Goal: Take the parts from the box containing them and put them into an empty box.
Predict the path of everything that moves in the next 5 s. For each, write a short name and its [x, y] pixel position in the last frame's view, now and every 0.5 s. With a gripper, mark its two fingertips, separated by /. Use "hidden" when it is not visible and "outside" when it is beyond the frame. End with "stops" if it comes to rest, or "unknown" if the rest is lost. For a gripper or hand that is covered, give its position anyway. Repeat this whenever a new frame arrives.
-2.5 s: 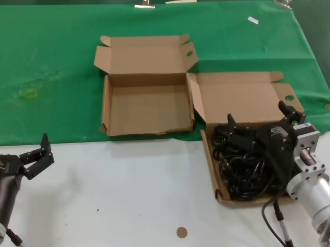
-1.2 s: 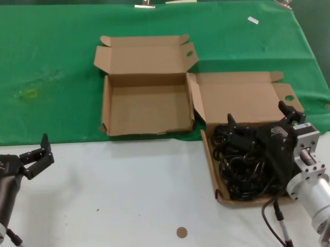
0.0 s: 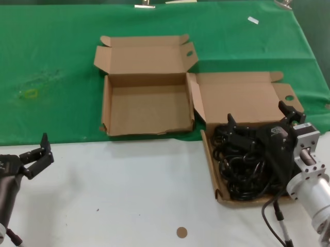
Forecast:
bundled black power cord: [252, 160] [252, 160] [252, 160] [252, 160] [252, 160] [252, 160] [252, 160] [251, 160] [250, 157] [250, 153] [240, 134]
robot's left gripper: outside/[46, 134] outside/[43, 132] [1, 132]/[36, 129] [13, 129]/[26, 128] [18, 128]/[22, 128] stops
robot's right gripper: [232, 117]/[280, 105] [231, 117]/[280, 104] [237, 123]/[285, 104] [239, 137]/[277, 101] [261, 159]/[279, 110] [284, 179]/[282, 126] [281, 172]/[274, 125] [268, 165]/[263, 132] [263, 165]/[259, 148] [261, 156]/[260, 149] [252, 138]/[251, 131]

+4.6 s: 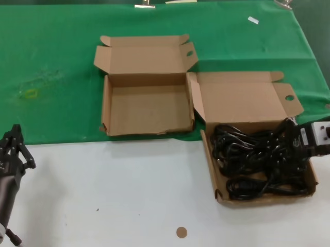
bundled black power cord: [250, 152] [238, 130] [196, 102] [160, 88] [142, 84] [139, 92] [137, 103] stops
robot's left gripper: [18, 128]/[22, 128] [18, 128]/[22, 128] [18, 128]/[22, 128] [18, 128]/[22, 128] [18, 128]/[22, 128] [18, 128]/[22, 128] [18, 128]/[22, 128] [15, 128]/[25, 128] [4, 131]/[34, 129] outside/[42, 132] outside/[46, 134]
robot's right gripper: [261, 155]/[259, 147] [248, 131]/[246, 124] [205, 104]/[204, 97] [162, 90]/[161, 83] [147, 89]/[147, 83] [149, 87]/[148, 77] [152, 91]/[151, 71] [147, 104]/[153, 68] [151, 111]/[171, 72] [168, 113]/[200, 81] [196, 116]/[238, 93]

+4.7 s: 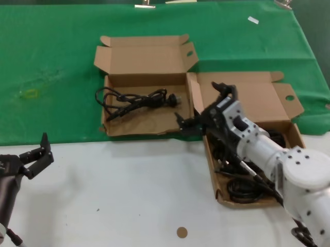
robot's right gripper: [178, 114]/[214, 85] [210, 117]/[255, 98] [231, 118]/[280, 105] stops

